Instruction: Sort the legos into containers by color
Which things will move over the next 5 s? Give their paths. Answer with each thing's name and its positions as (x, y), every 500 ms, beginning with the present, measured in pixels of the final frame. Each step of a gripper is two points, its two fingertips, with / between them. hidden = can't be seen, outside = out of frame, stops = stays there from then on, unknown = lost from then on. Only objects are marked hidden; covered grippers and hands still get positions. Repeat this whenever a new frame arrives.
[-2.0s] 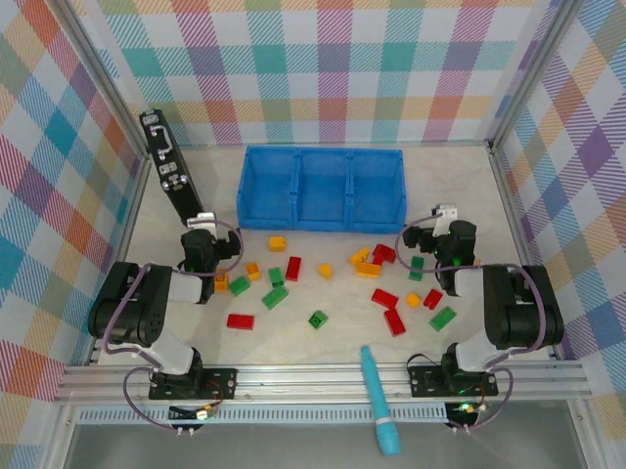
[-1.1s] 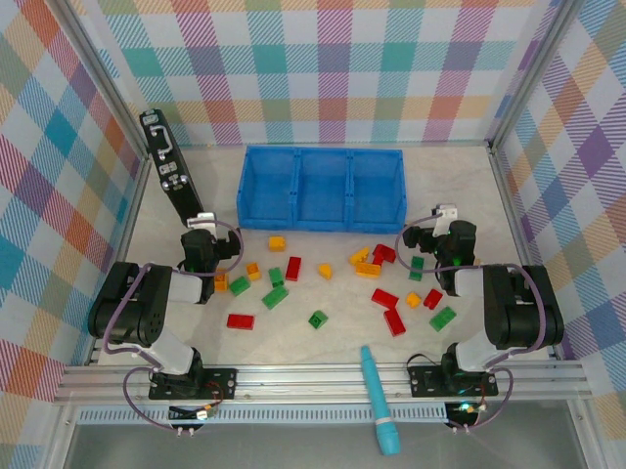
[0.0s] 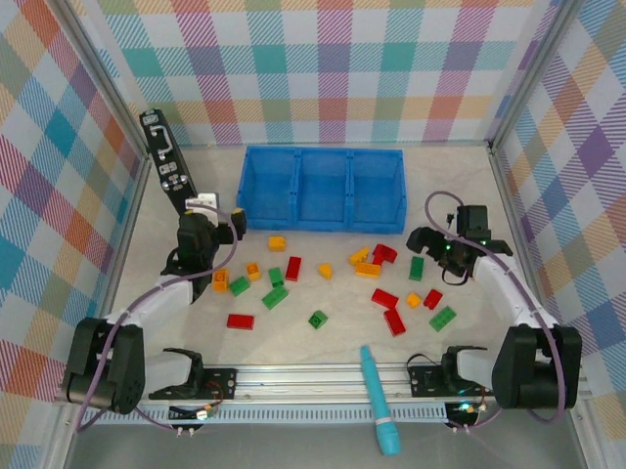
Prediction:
long green brick: (417, 268) (417, 268) (417, 268) (417, 268) (414, 253) (400, 228) (380, 202) (380, 209) stops
robot's left gripper: (201, 211)/(236, 211) (190, 205)/(228, 202) (181, 135)/(226, 140) (138, 114)/(189, 119) (177, 109)/(221, 118) (193, 110)/(234, 122) (199, 111)/(238, 126) (201, 111)/(239, 128) (204, 115)/(241, 135) (204, 116)/(241, 137) (204, 118)/(241, 142)
robot's right gripper: (413, 244)/(442, 259) (405, 261)/(432, 275) (405, 258)/(432, 270) (410, 263)/(428, 269) (412, 260)/(421, 263) (389, 194)/(399, 194) (372, 198)/(382, 195) (370, 191)/(388, 186) (408, 253)/(438, 261) (422, 288)/(447, 302) (426, 291)/(444, 303)

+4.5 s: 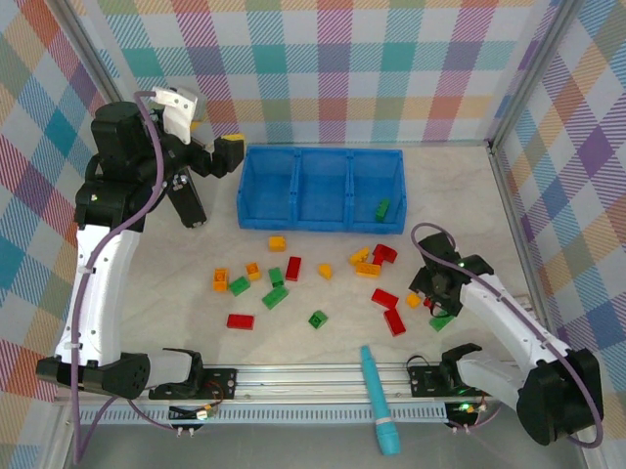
short red brick: (432, 299) (432, 300) (431, 301) (425, 286) hidden hidden hidden hidden (329, 199) stops
robot's right gripper: (422, 287)/(447, 302) (426, 291)/(444, 303) (426, 295)/(439, 303) (422, 281)/(432, 286) (361, 189)/(371, 189) (326, 182)/(336, 179) (319, 196)/(327, 191) (318, 200)/(328, 191) (334, 186)/(348, 178) (396, 273)/(416, 277) (405, 293)/(426, 308)

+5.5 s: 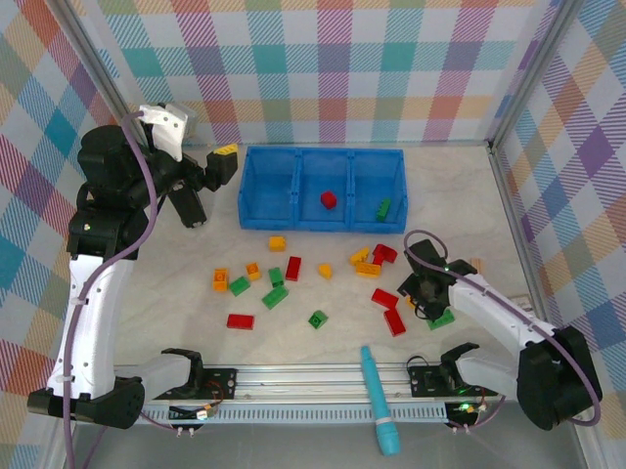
small yellow brick: (413, 299) (413, 299) (410, 288) hidden hidden hidden (284, 199) stops
robot's left gripper: (193, 121)/(233, 145) (192, 121)/(233, 145) (191, 121)/(232, 144) (188, 120)/(230, 143) (185, 120)/(228, 143) stops
robot's right gripper: (408, 293)/(426, 309) (405, 293)/(421, 307) (408, 294)/(417, 301) (344, 176)/(355, 176) (279, 177)/(287, 172) (266, 199)/(274, 187) (274, 194)/(290, 177) (402, 251)/(431, 261) (429, 308)/(447, 333) (428, 307)/(441, 331) (430, 313)/(437, 321)

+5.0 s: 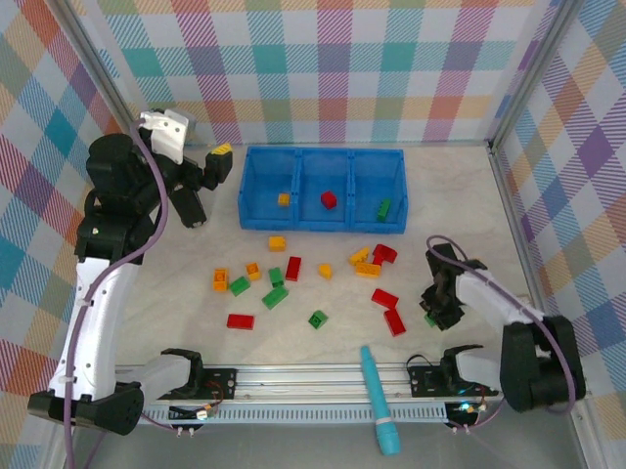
long green brick: (438, 316) hidden hidden hidden (361, 201) stops
robot's right gripper: (430, 313)/(437, 322) (404, 181)/(412, 185) (367, 172)/(375, 172) (370, 190)/(380, 189) (367, 188)/(385, 188) (382, 227)/(414, 238) (379, 242)/(408, 258) (380, 250)/(404, 262) (386, 254)/(403, 261) (377, 206)/(396, 210) (325, 168)/(342, 162)

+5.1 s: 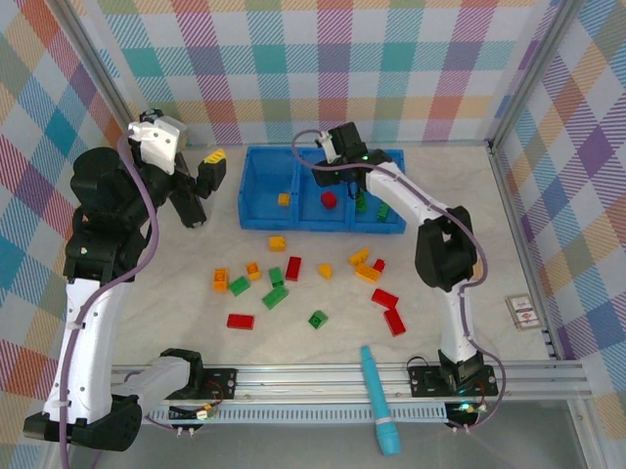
small red brick: (379, 266) (379, 266) (379, 266) (379, 266) (379, 266) (379, 267) (381, 269) hidden hidden hidden (317, 202)
robot's left gripper: (172, 127)/(218, 149) (177, 127)/(222, 149) (175, 126)/(221, 148) (174, 127)/(220, 150) (174, 129)/(220, 151) (174, 129)/(220, 151) (175, 128)/(220, 151) (170, 128)/(216, 148) (161, 128)/(209, 148) (153, 129)/(203, 146) (158, 125)/(207, 142)
robot's right gripper: (321, 173)/(337, 166) (316, 190)/(330, 180) (312, 194)/(330, 179) (328, 189)/(350, 177) (368, 254)/(392, 255) (373, 258)/(391, 263) (378, 264)/(387, 267) (355, 173)/(363, 173) (320, 177)/(327, 173) (315, 189)/(325, 180) (333, 180)/(349, 169)

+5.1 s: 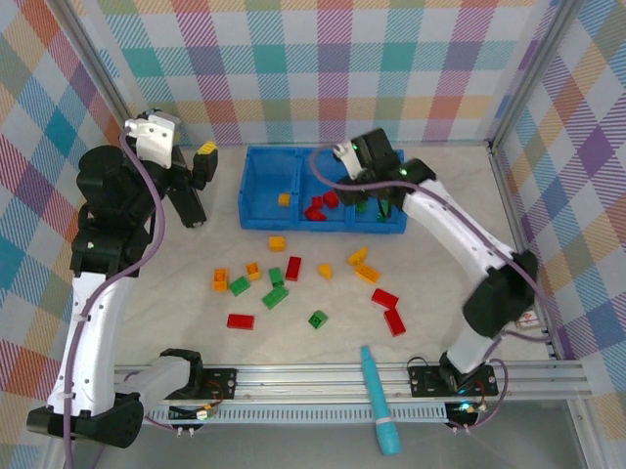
long yellow brick: (367, 273) (367, 273) (368, 273) hidden hidden hidden (269, 212) stops
robot's left gripper: (158, 125)/(207, 142) (164, 125)/(212, 144) (168, 125)/(215, 145) (170, 126)/(216, 145) (167, 126)/(214, 145) (166, 126)/(213, 144) (170, 126)/(216, 145) stops
robot's right gripper: (341, 190)/(359, 178) (350, 263)/(369, 248) (352, 282)/(371, 267) (358, 259)/(366, 254) (279, 173)/(286, 167) (263, 204)/(270, 196) (268, 204)/(279, 190) (329, 228)/(350, 227) (359, 243)/(377, 256) (353, 247)/(368, 259) (359, 255)/(366, 259)

